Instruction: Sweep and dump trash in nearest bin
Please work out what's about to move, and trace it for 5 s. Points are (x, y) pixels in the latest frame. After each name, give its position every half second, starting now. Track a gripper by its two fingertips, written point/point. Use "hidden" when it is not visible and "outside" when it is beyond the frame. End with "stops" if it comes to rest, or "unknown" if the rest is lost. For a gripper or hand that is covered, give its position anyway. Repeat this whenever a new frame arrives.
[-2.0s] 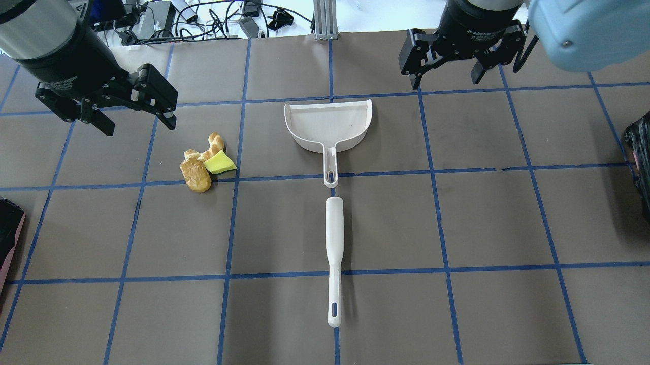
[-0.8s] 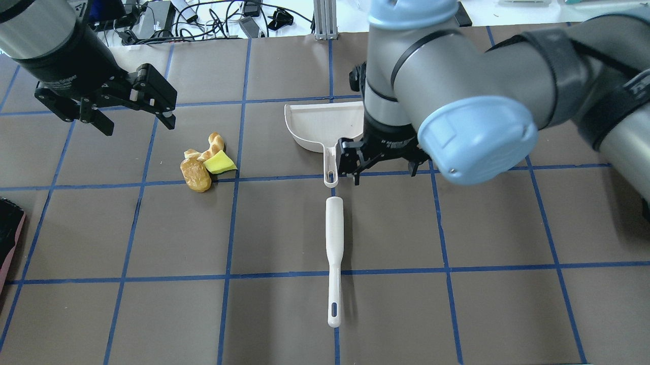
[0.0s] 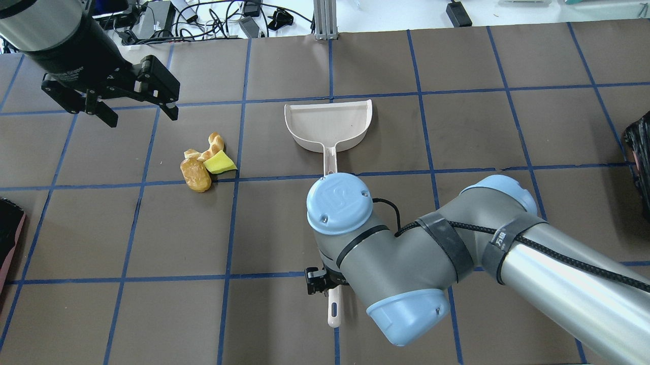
beige dustpan: (329, 130) (329, 130) (329, 130) (329, 130) (329, 130) (329, 130) (329, 130) (337, 132) (336, 118) (305, 87) (232, 73)
white hand brush: (334, 258) (334, 258) (334, 258) (334, 258) (333, 258) (333, 260) (332, 260) (331, 261) (330, 259) (326, 248) (317, 227)
robot's left gripper: (120, 123)/(176, 116) (155, 115)/(207, 107) (215, 116)/(262, 112) (252, 121)/(294, 120) (291, 135)/(329, 134) (310, 151)/(347, 151) (314, 162)/(349, 163) (324, 167)/(339, 167) (323, 160)/(337, 161) (273, 117)/(286, 119) (160, 99)/(171, 105)
robot's right gripper: (328, 290)/(372, 280) (319, 303)/(361, 295) (317, 302)/(358, 297) (318, 302)/(355, 301) (323, 305)/(343, 305) (324, 307)/(336, 308) (324, 308)/(336, 309) (322, 310)/(335, 310) (320, 309)/(332, 310) (313, 298)/(325, 301) (305, 268)/(317, 270)

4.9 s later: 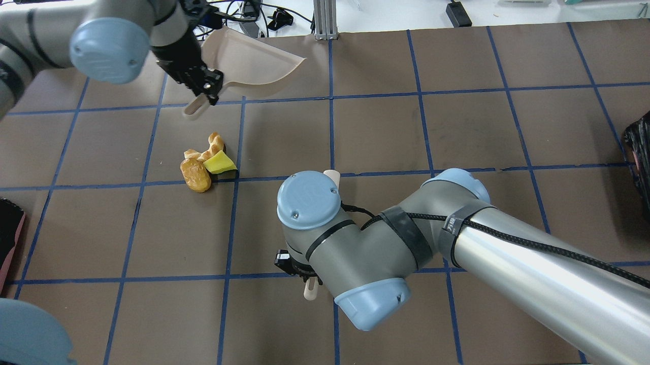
beige dustpan: (246, 65) (180, 102) (113, 140) (104, 161) (108, 167) (113, 167) stops
white hand brush: (322, 231) (300, 211) (278, 191) (251, 197) (233, 206) (208, 210) (186, 208) (166, 205) (147, 202) (147, 199) (183, 179)
small croissant: (207, 149) (207, 149) (207, 149) (207, 149) (207, 149) hidden hidden hidden (176, 137) (176, 137) hidden
robot's left gripper: (185, 99)/(197, 104) (71, 121)/(77, 130) (24, 145)/(23, 156) (41, 151)/(36, 162) (50, 153)/(45, 164) (53, 154)/(48, 165) stops
robot's right gripper: (307, 274)/(319, 276) (292, 251)/(303, 255) (259, 226)/(269, 232) (220, 224)/(228, 231) (187, 229)/(194, 237) (164, 232)/(170, 240) (154, 237)/(162, 243) (143, 241)/(155, 244) (124, 246)/(136, 247) (132, 249)/(145, 248) (165, 219)/(176, 222)

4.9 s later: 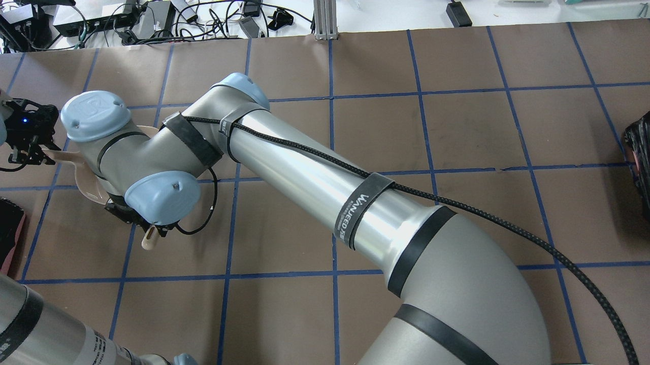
white hand brush: (177, 189) (208, 140) (221, 122) (213, 126) (179, 150) (140, 178) (131, 180) (125, 174) (121, 171) (122, 169) (128, 183)
robot's right gripper: (155, 229)/(167, 231) (197, 177)/(208, 180) (200, 158)/(210, 161) (201, 173)/(212, 174) (187, 188)/(199, 188) (117, 231)/(131, 231) (107, 226)/(121, 227) (92, 219)/(107, 221) (90, 217)/(104, 219) (95, 215)/(108, 217) (102, 227)/(116, 229)

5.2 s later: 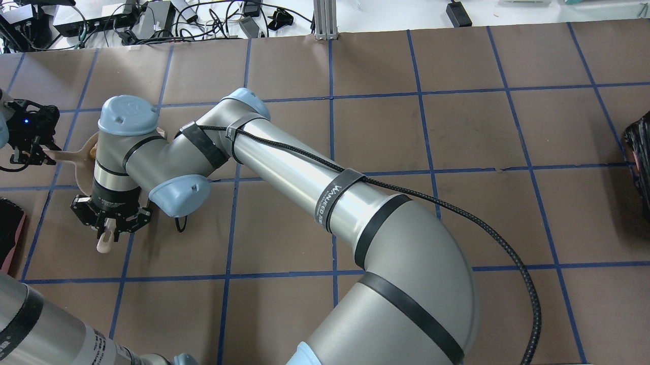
beige dustpan: (116, 166) (115, 166) (115, 163) (115, 157) (93, 147) (49, 143) hidden hidden hidden hidden hidden
white hand brush: (130, 190) (128, 190) (135, 178) (171, 152) (255, 150) (312, 185) (323, 211) (328, 225) stops
brown bread roll: (110, 147) hidden hidden (108, 140) (84, 132) (37, 130) hidden hidden hidden hidden hidden
small croissant: hidden hidden hidden hidden (118, 128) (73, 123) hidden hidden hidden hidden hidden
yellow sponge piece: hidden hidden hidden hidden (101, 159) (53, 155) hidden hidden hidden hidden hidden
robot's left gripper: (56, 155)/(52, 166) (56, 155)/(52, 165) (55, 153)/(50, 164) (57, 147)/(54, 159) (39, 146)/(36, 157) outside outside outside outside outside outside
robot's right gripper: (102, 236)/(116, 238) (99, 242)/(113, 244) (107, 225)/(120, 228) (166, 187)/(178, 190) (248, 194)/(261, 195) (313, 239)/(325, 239) (325, 265)/(337, 264) (327, 276)/(339, 275) (326, 276)/(338, 275) (326, 272)/(338, 272) (325, 268)/(338, 268)

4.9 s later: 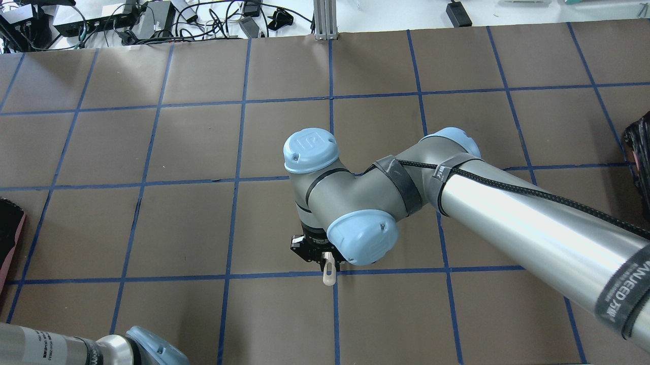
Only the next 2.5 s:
robot's right gripper: (325, 268)/(337, 268) (326, 267)/(338, 267) (318, 264)/(344, 264) (313, 258)/(346, 258) (302, 200)/(339, 202) (302, 179)/(349, 180)

